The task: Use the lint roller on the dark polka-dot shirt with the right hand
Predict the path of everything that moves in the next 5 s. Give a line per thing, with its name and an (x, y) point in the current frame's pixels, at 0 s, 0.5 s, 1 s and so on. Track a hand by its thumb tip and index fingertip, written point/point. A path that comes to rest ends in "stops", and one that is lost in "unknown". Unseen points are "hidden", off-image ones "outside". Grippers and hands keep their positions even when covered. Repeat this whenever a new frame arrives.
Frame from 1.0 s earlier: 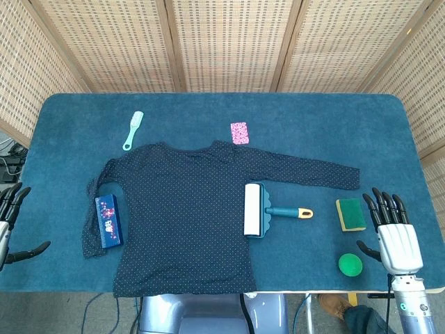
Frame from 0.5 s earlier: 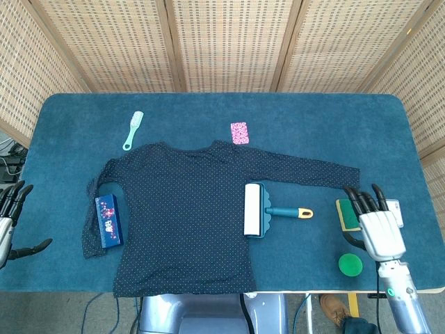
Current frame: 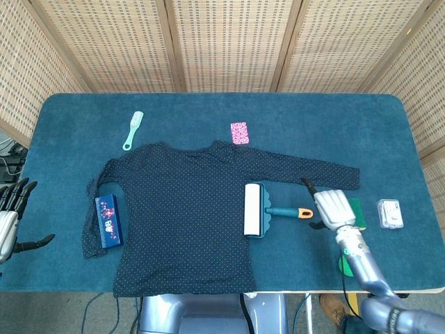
teal lint roller with white roll: (268, 211) (268, 211) (268, 211) (267, 210) (264, 205) (261, 192) (250, 189) (226, 201) (202, 219) (208, 217) (243, 193)
right robot hand: (309, 224)/(302, 179) (289, 223)/(284, 199) (286, 220)/(281, 204) (285, 219)/(280, 205) (281, 209)/(275, 195) (273, 194)/(266, 183) (268, 185)/(259, 178) (247, 195)/(239, 188) (222, 212)/(214, 205) (228, 211)/(220, 204) (263, 191)/(256, 182)

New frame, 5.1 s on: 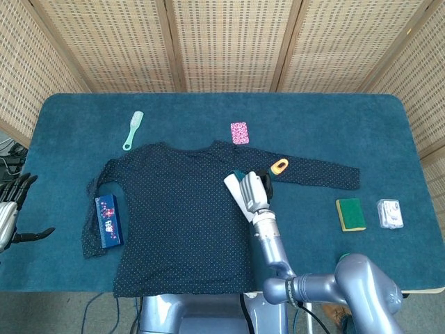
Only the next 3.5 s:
teal lint roller with white roll: (250, 189) (231, 198) (203, 216) (199, 221) (222, 207) (251, 191) stops
right robot hand: (270, 186)/(264, 178) (250, 195)/(242, 186) (222, 214)/(215, 205) (219, 218)/(211, 209) (242, 203)/(234, 194) (272, 185)/(263, 176) (282, 173)/(254, 161) (327, 196)/(321, 150)

